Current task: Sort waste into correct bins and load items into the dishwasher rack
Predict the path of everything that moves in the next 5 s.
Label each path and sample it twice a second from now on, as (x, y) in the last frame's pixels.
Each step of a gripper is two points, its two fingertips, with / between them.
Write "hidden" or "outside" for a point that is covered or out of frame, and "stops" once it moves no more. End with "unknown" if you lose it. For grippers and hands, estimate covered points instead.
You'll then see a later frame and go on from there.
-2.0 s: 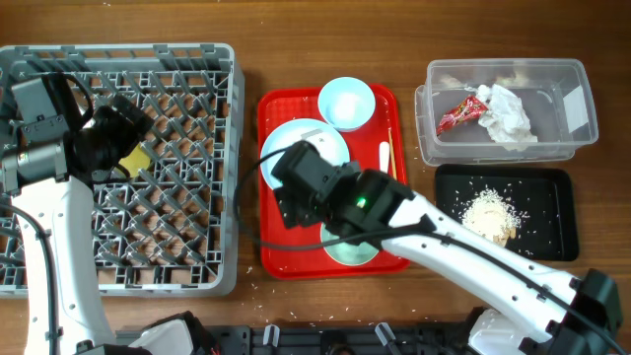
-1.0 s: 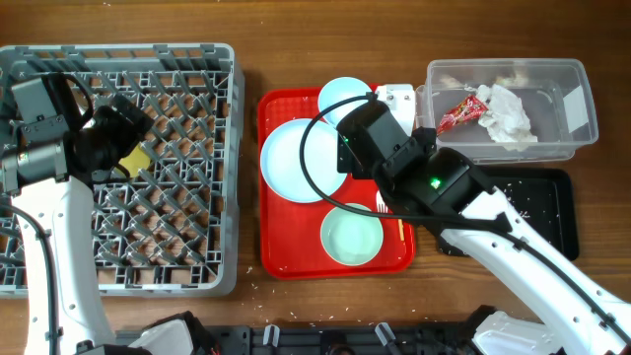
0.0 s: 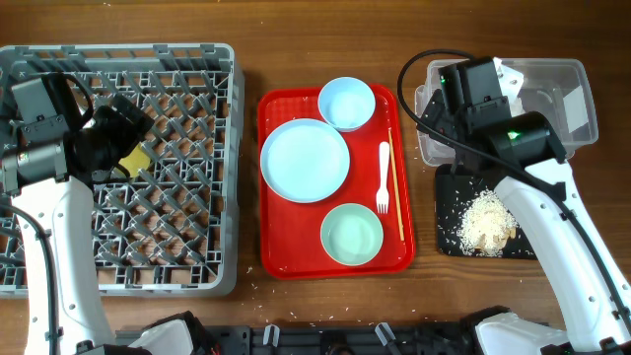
green bowl: (352, 235) (352, 235) (352, 235) (352, 235) (352, 235) (341, 227) (290, 198) (187, 172) (138, 185) (135, 199) (128, 226)
robot's left gripper: (112, 157)/(145, 116) (113, 156)/(146, 115) (283, 159)/(315, 151) (360, 227)/(383, 232) (366, 237)/(384, 242) (374, 240)/(374, 240) (344, 183)/(344, 183) (172, 139)/(172, 139) (131, 170)/(131, 170) (123, 178)/(123, 178) (104, 226)/(96, 196)

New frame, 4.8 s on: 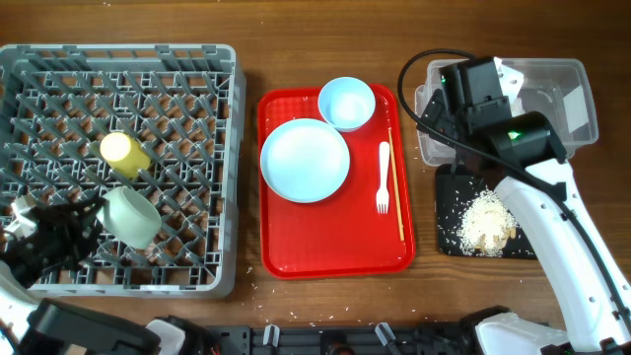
green bowl: (130, 217) (124, 239) (124, 244) (123, 244) (123, 244) (123, 244) (123, 244) (123, 244) (123, 244) (123, 244) hidden
light blue plate: (305, 161) (305, 161) (305, 161) (305, 161) (280, 136) (249, 105) (218, 74) (223, 104) (223, 112) stops
robot's left gripper: (108, 208)/(105, 198) (80, 222)/(76, 189) (143, 192)/(150, 176) (328, 149)/(359, 165) (333, 173)/(348, 181) (344, 150)/(344, 150) (227, 67)/(227, 67) (197, 86)/(216, 69) (169, 87)/(207, 72) (191, 85)/(233, 76) (190, 70)/(230, 67)

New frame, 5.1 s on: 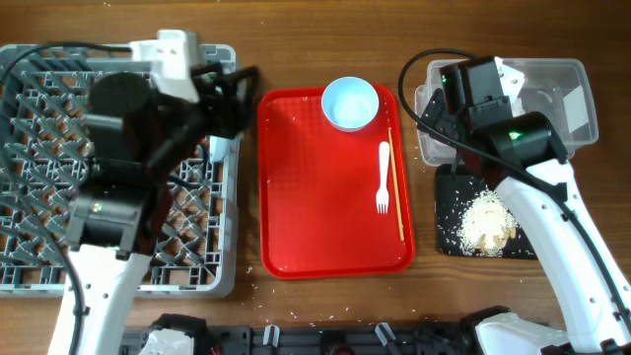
light blue bowl: (350, 104) (350, 104) (350, 104) (344, 117) (337, 130) (333, 138) (333, 138) (328, 144) hidden (341, 126) (295, 91)
robot's left gripper: (222, 66)/(254, 70) (299, 73)/(330, 77) (338, 91)/(370, 105) (358, 114)/(382, 132) (346, 143)/(364, 156) (335, 147)/(362, 165) (348, 144)/(373, 164) (351, 157)/(362, 167) (358, 155)/(358, 155) (365, 140)/(366, 140) (341, 103)/(342, 103)

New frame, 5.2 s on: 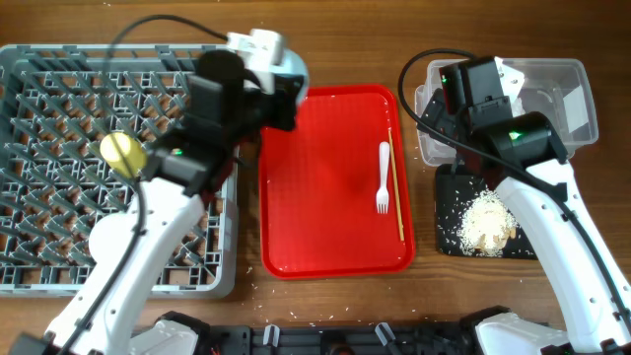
green bowl: (123, 244) (123, 244) (123, 244) (123, 244) (130, 240) (137, 236) stops
light blue plate: hidden (223, 112) (223, 112) (223, 112) (218, 104) (213, 96) stops
light blue bowl: (279, 79) (190, 49) (181, 72) (186, 81) (170, 80) (160, 89) (159, 98) (158, 105) stops
robot's left gripper: (300, 77)/(300, 77) (191, 32)/(192, 32) (183, 57)/(183, 57) (187, 64)/(187, 64) (181, 79)/(184, 75) (142, 91)/(152, 75) (143, 73)/(150, 68) (164, 96)/(164, 95) (176, 167)/(192, 155) (215, 201)/(239, 191) (233, 202)/(250, 198)

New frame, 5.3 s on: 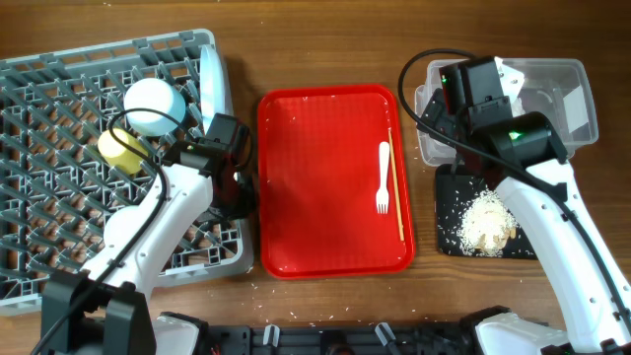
green bowl: (138, 236) (135, 234) (132, 232) (127, 231) (118, 231) (112, 232) stops
light blue plate: (212, 94) (212, 93) (211, 91) (212, 94) (215, 102) (217, 106) stops
robot's left gripper: (234, 214)/(243, 212) (233, 220)/(235, 220) (233, 212)/(235, 212) (229, 217)/(230, 217) (202, 232)/(250, 234) (195, 222)/(246, 223) (276, 145)/(314, 160) (319, 147)/(364, 152) (372, 170)/(404, 177) (372, 176)/(401, 183) (380, 177)/(396, 180)

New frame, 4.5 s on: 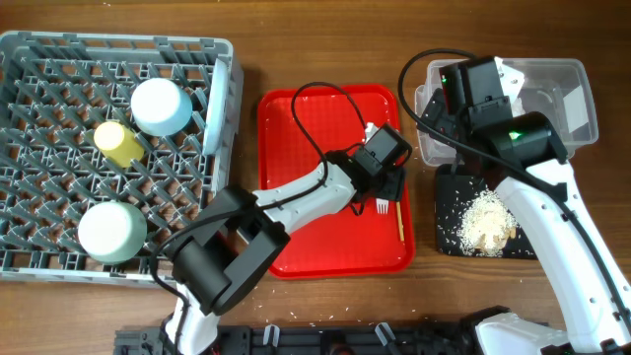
white plastic fork: (384, 177) (384, 177) (382, 178) (376, 178) (370, 178) (361, 175) (354, 173) hidden (183, 141) stops
robot's left gripper: (372, 176)/(401, 183) (380, 177)/(396, 180) (371, 175)/(381, 177) (368, 177)/(376, 179) (362, 175)/(369, 178) (362, 176)/(365, 178) (335, 157)/(337, 158) (165, 107)/(166, 107) (179, 120)/(180, 120) (153, 119)/(193, 115) (237, 103)/(276, 109)

